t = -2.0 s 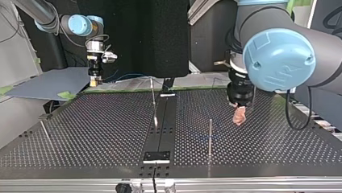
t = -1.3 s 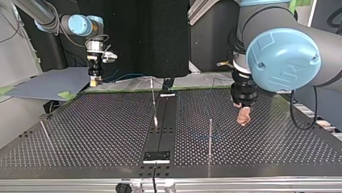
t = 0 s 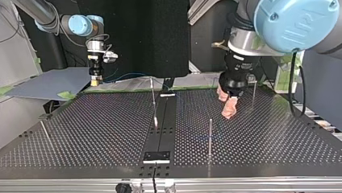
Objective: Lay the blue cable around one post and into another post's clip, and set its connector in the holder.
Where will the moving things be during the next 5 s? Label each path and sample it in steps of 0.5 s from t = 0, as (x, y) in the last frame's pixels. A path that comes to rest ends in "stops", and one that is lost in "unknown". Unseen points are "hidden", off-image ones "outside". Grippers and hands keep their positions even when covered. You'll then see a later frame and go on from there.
robot's left gripper: (227, 98) (217, 91) (200, 82) (193, 71) (182, 54) (184, 43) (186, 27) (180, 36) (173, 51) (167, 52) (164, 64)
robot's right gripper: (97, 83) (98, 81) (99, 81) (100, 81) (104, 83) (119, 80) stops

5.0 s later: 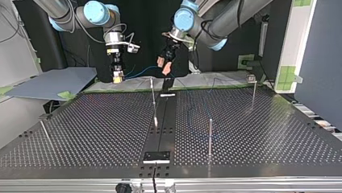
robot's left gripper: (164, 64) (161, 68) (162, 77) (163, 76) (166, 72) (166, 71) (165, 71) (166, 74) (161, 76) (162, 79) (163, 81)
robot's right gripper: (119, 80) (119, 79) (118, 80) (112, 78) (108, 80) (110, 78) (113, 75) (113, 78) (113, 79) (111, 83) (111, 84)

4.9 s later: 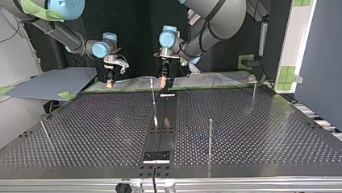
robot's left gripper: (163, 81) (162, 84) (164, 87) (162, 88) (162, 89) (164, 87) (164, 80) (160, 75) (157, 73) stops
robot's right gripper: (111, 84) (111, 84) (107, 87) (103, 89) stops

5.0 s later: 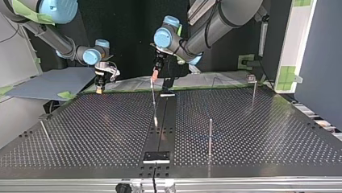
robot's left gripper: (156, 73) (156, 73) (156, 73) (156, 73) (158, 73) (169, 72) (185, 82) (191, 90) (205, 102) (224, 118) (216, 119)

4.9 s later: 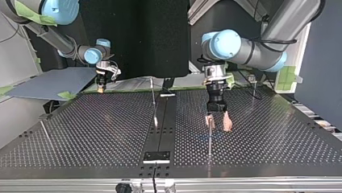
blue cable with connector: (181, 105) (181, 105) (181, 105) (181, 105) (180, 105) (180, 106) (178, 106) (176, 105) (173, 105) (170, 104) (167, 103)
robot's left gripper: (217, 120) (226, 122) (221, 125) (221, 128) stops
robot's right gripper: (102, 89) (103, 88) (103, 88) (103, 88) (101, 92) (98, 90) (94, 101) (79, 115) (68, 108) (36, 118) (28, 109)

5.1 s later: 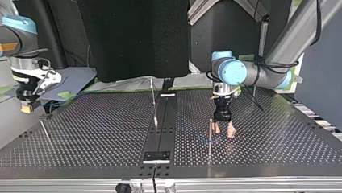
robot's right gripper: (31, 106) (42, 102) (47, 102) (42, 107) (44, 108) (45, 111) (42, 110) (44, 110) (44, 112) stops

